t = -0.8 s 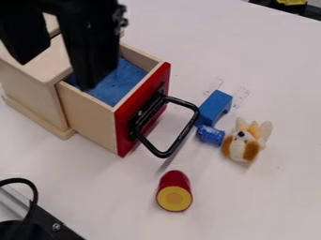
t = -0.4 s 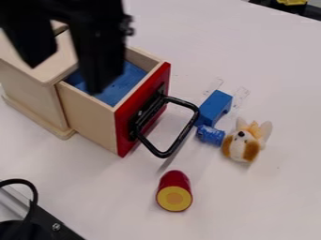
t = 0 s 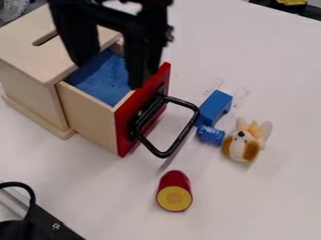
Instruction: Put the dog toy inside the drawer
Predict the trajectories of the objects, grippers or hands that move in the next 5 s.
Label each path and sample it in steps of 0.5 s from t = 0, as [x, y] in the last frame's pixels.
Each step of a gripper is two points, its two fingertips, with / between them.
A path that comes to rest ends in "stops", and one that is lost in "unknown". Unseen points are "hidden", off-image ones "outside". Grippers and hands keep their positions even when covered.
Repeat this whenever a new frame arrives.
white and brown plush dog toy: [247, 141] [247, 141] [247, 141] [247, 141] [247, 141] [256, 144] [260, 144] [261, 147] [260, 130] [210, 82] [136, 44]
black robot gripper: [82, 65]/[136, 88] [124, 101]/[179, 107] [161, 126]/[214, 119] [191, 133]/[236, 121] [221, 139]/[257, 123] [237, 145]/[269, 130] [243, 148]/[270, 132] [246, 148]/[261, 138] [248, 129]/[258, 123] [198, 80]/[209, 75] [124, 40]/[136, 37]

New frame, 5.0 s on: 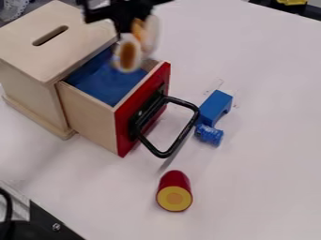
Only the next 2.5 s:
white and brown plush dog toy: [136, 44] [90, 45] [102, 59] [113, 74] [118, 83] [120, 89]
black robot gripper: [124, 40]/[136, 37] [79, 41]/[91, 37] [90, 56]/[102, 52] [102, 70]/[114, 66] [99, 79]/[125, 71] [93, 84]/[134, 74]

